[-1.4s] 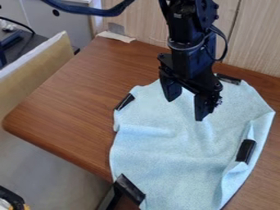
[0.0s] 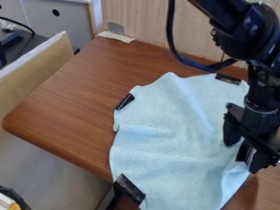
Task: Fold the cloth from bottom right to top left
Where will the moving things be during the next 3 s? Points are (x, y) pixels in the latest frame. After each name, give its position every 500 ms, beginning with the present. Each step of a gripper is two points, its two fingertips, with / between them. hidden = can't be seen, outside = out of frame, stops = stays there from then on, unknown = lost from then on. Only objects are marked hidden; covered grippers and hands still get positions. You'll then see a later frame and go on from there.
light blue cloth: (186, 141) (184, 140) (182, 140) (176, 135) (171, 130) (163, 127) (156, 128)
black robot gripper: (229, 144)/(255, 171) (235, 155)/(244, 161) (235, 157)/(240, 158) (221, 122)/(226, 124) (191, 96)/(195, 98) (149, 101)/(153, 103) (127, 112)/(134, 116)

